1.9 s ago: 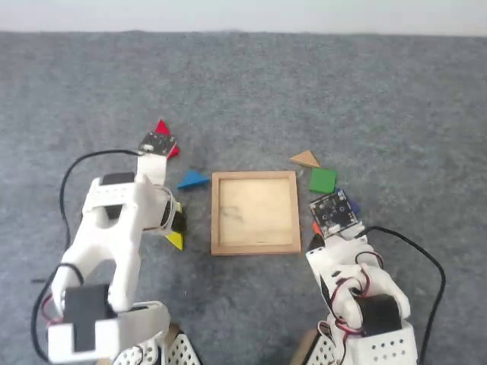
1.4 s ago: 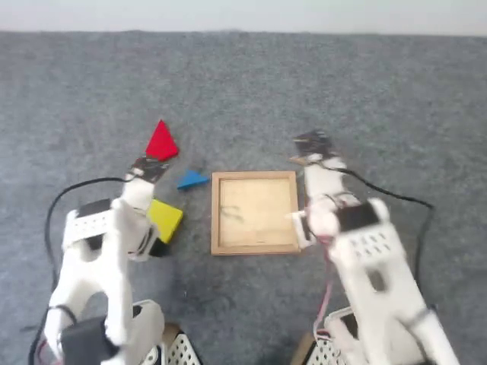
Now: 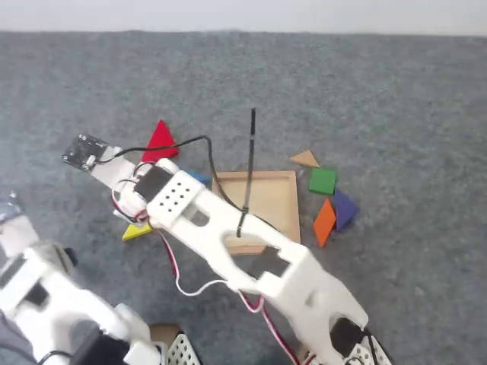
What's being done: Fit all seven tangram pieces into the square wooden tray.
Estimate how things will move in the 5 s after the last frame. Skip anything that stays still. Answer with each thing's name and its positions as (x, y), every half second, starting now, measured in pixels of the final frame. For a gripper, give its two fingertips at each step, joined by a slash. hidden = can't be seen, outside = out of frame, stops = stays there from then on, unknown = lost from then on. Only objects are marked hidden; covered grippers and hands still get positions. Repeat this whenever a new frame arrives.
large yellow triangle: (149, 218) (149, 218) (149, 218) (149, 218) (149, 218) (156, 235) (156, 235) (156, 235) (156, 235) (158, 234) (162, 232)
left gripper: (61, 268)/(75, 261) (98, 256)/(118, 251) (106, 252)/(128, 247) (105, 255)/(125, 251) (105, 257)/(126, 252) (105, 257)/(126, 252) (110, 254)/(132, 250) (127, 248)/(141, 255) (144, 241)/(150, 261) (155, 235)/(157, 262) (157, 228)/(161, 259)
right gripper: (146, 219)/(155, 207) (159, 213)/(165, 198) (159, 197)/(167, 184) (164, 211)/(170, 196) (149, 190)/(158, 178) (172, 221)/(175, 202) (174, 176)/(183, 164) (229, 207)/(239, 196) (284, 237)/(294, 228) (316, 255)/(327, 247) (315, 255)/(326, 246)

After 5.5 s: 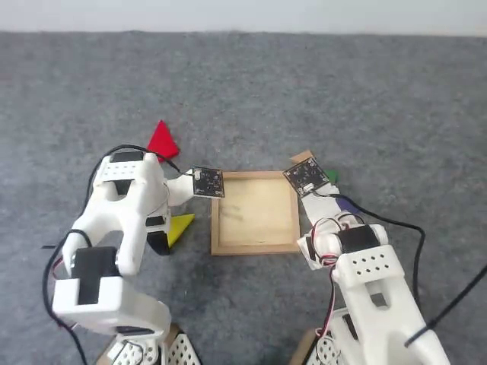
large yellow triangle: (167, 230) hidden hidden hidden (119, 240) (119, 240) (119, 240) (119, 240) (118, 239) stops
left gripper: (158, 222)/(165, 255) (153, 227)/(158, 253) (147, 233)/(151, 252) (129, 235)/(138, 243) (111, 237)/(126, 234) (99, 257)/(113, 254) (88, 278)/(101, 273) (99, 267)/(115, 262) (104, 257)/(122, 251) (99, 249)/(121, 240) (93, 240)/(117, 228)

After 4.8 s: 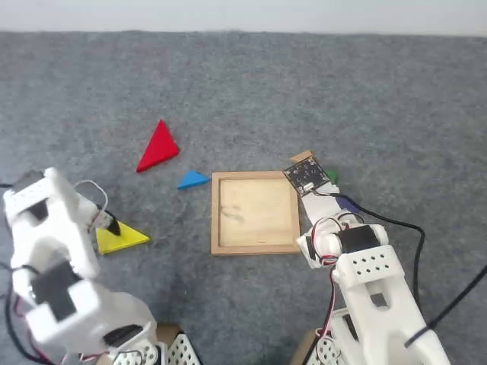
large yellow triangle: (116, 236) (116, 235) (127, 256) (133, 270) (140, 283) (142, 288) (141, 288) (139, 286) (143, 290) stops
left gripper: (95, 245)/(119, 234) (90, 232)/(114, 220) (107, 257)/(139, 246) (114, 257)/(136, 251) (120, 257)/(133, 255) (75, 248)/(87, 244) (16, 247)/(28, 237) outside (46, 300)/(57, 308) (49, 325)/(63, 328) (13, 316)/(26, 310)
right gripper: (314, 253)/(325, 245) (314, 253)/(325, 245) (314, 253)/(325, 245) (314, 253)/(325, 245) (314, 253)/(325, 245) (301, 254)/(311, 245) (272, 255)/(282, 245) (236, 263)/(244, 251) (193, 273)/(199, 261) (163, 289)/(168, 275) (150, 290)/(153, 275)

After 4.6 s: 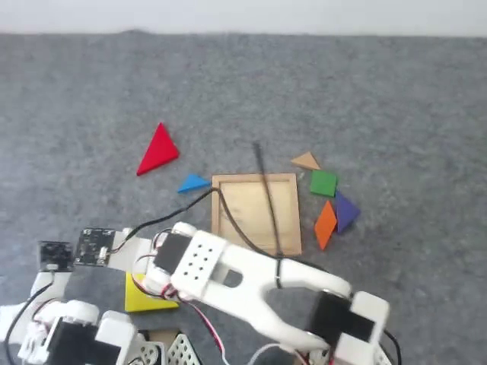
left gripper: (49, 331)/(65, 333) (4, 312)/(17, 304) outside outside outside outside outside (63, 265)/(76, 262) (126, 290)/(137, 291) (114, 272)/(126, 270) (84, 246)/(98, 243)
right gripper: (158, 292)/(162, 278) (148, 289)/(151, 275) (137, 292)/(138, 278) (136, 281)/(136, 266) (152, 230)/(154, 215) (133, 266)/(135, 252) (219, 202)/(227, 192) (286, 167)/(297, 159) (309, 172)/(320, 163) stops

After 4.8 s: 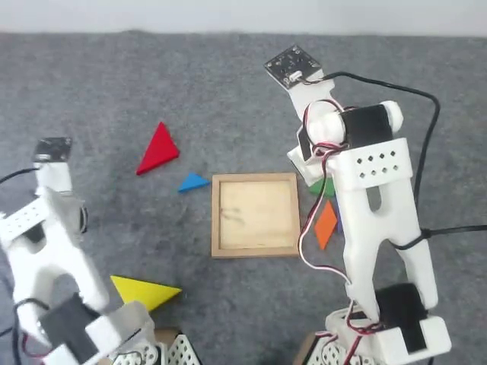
large yellow triangle: (143, 294) (143, 294) (143, 294) (120, 191) (108, 138) stops
left gripper: (72, 234)/(85, 230) (103, 265)/(116, 262) (135, 295)/(147, 295) (114, 273)/(127, 273) (104, 260)/(118, 260) (105, 246)/(120, 247) (84, 164)/(104, 170) (88, 142)/(116, 147) (93, 138)/(119, 138) (96, 135)/(120, 130) (99, 134)/(120, 127)
right gripper: (310, 172)/(321, 163) (310, 172)/(321, 163) (310, 172)/(321, 163) (310, 171)/(321, 162) (309, 171)/(321, 162) (308, 171)/(319, 163) (302, 173)/(314, 165) (301, 177)/(312, 170) stops

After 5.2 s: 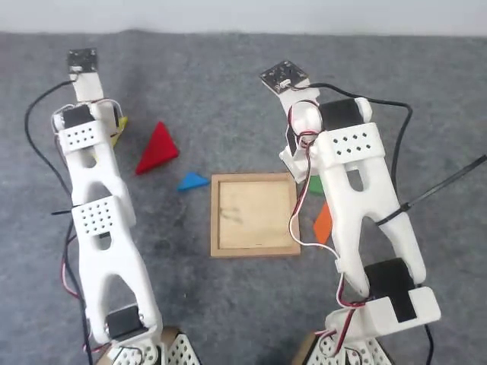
large yellow triangle: (106, 139) (106, 160) (109, 169) (113, 172) stops
left gripper: (99, 137)/(119, 132) (97, 149)/(113, 148) (85, 163)/(96, 163) (85, 179)/(96, 179) (101, 180)/(125, 180) (91, 173)/(139, 168) (93, 184)/(139, 183) (90, 173)/(132, 169) (92, 175)/(132, 173) (94, 177)/(132, 177) (96, 178)/(132, 180)

